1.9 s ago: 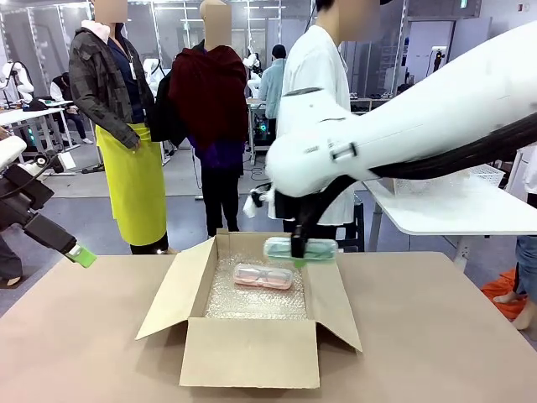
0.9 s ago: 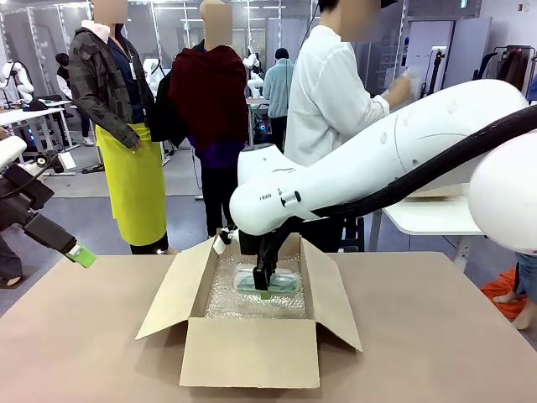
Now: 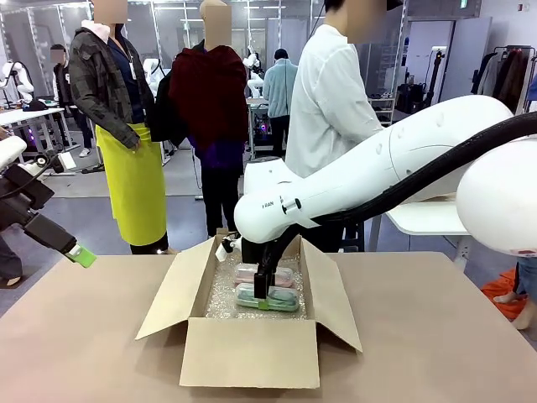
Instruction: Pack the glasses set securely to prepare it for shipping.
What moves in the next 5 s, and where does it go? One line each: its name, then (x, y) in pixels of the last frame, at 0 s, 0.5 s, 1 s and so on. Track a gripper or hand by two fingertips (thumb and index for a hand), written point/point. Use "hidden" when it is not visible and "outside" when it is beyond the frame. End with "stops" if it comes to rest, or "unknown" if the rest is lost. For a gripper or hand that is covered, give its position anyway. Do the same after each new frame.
robot's left gripper: (92, 262)/(82, 256) (92, 262)/(82, 256) (92, 262)/(82, 256) (92, 262)/(82, 256) (92, 262)/(82, 256) (92, 262)/(82, 256) (92, 262)/(82, 256) (92, 262)/(82, 256) (92, 262)/(82, 256) (87, 245)/(73, 244) (103, 251)/(94, 269)
robot's right gripper: (271, 286)/(262, 307) (269, 280)/(262, 302) (270, 281)/(262, 303) (270, 281)/(262, 303) (270, 247)/(263, 268) (298, 230)/(288, 251) (361, 248)/(344, 265) (418, 265)/(397, 277) stops

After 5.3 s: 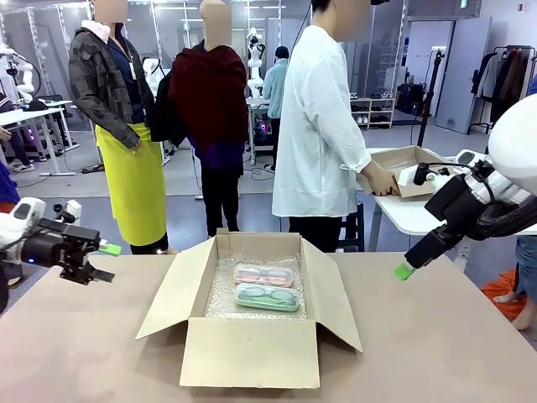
green glasses case: (267, 297) (267, 297) (267, 297) (267, 297) (267, 297) (267, 297) (267, 297) (267, 297) (268, 297) (243, 298) (170, 303)
pink glasses case: (263, 276) (263, 276) (263, 276) (263, 276) (263, 276) (263, 276) (263, 276) (263, 276) (264, 276) (242, 277) (172, 281)
cardboard box: (253, 304) (253, 304) (253, 304) (253, 304) (253, 304) (253, 304) (253, 304) (252, 303) (253, 304) (224, 306) (145, 312)
hand on the left: (393, 175)/(398, 192) (393, 175)/(398, 192) (394, 175)/(399, 192) (394, 175)/(399, 192) (394, 175)/(399, 192) (393, 174)/(398, 192) (391, 174)/(396, 192) (391, 174)/(396, 192) (392, 174)/(397, 192) (392, 174)/(397, 192) (385, 169)/(386, 185)
robot's left gripper: (120, 253)/(114, 277) (139, 254)/(133, 279) (148, 262)/(142, 289) (158, 264)/(154, 292) (161, 267)/(159, 295) (168, 275)/(167, 292) (167, 274)/(167, 284) (164, 273)/(164, 274) (164, 274)/(164, 275) (136, 281)/(136, 282) (44, 286)/(45, 287)

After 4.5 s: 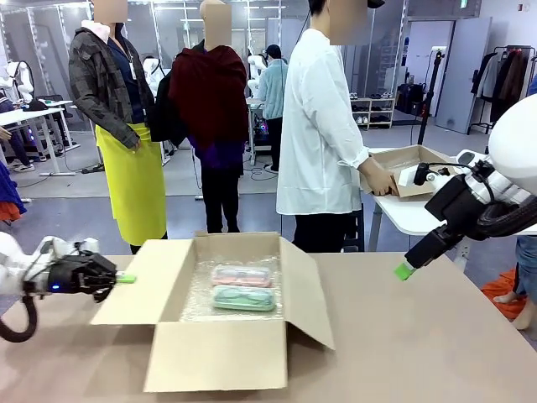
green glasses case: (243, 298) (170, 303) (128, 307) (119, 307) stops
pink glasses case: (242, 277) (172, 281) (134, 284) (127, 285) stops
cardboard box: (224, 306) (145, 312) (100, 316) (91, 317) stops
cardboard box: (409, 172) (404, 169) (399, 158) (381, 144) (356, 162) (340, 196) (317, 233) (291, 272) (266, 311) stops
bubble wrap sheet: (405, 170) (402, 168) hidden hidden hidden hidden hidden hidden (267, 290) stops
hand on the left: (392, 174)/(397, 192) (385, 169)/(386, 185) (371, 156)/(371, 170) (341, 143)/(341, 160) (314, 152)/(307, 169) (276, 169)/(286, 194) (256, 189)/(264, 211) (243, 211)/(241, 226) (230, 233)/(217, 241) (261, 233)/(251, 241) (291, 234)/(284, 240)
hand on the right: outside outside outside outside (380, 142)/(394, 147) (372, 172)/(384, 178) (347, 195)/(361, 202) (319, 215)/(334, 220) (290, 234)/(308, 239) outside outside
robot's left gripper: (136, 281)/(136, 282) (44, 286)/(45, 287) outside outside outside outside outside (27, 240)/(7, 247) (90, 244)/(71, 237) (95, 252)/(76, 242) (95, 251)/(77, 241)

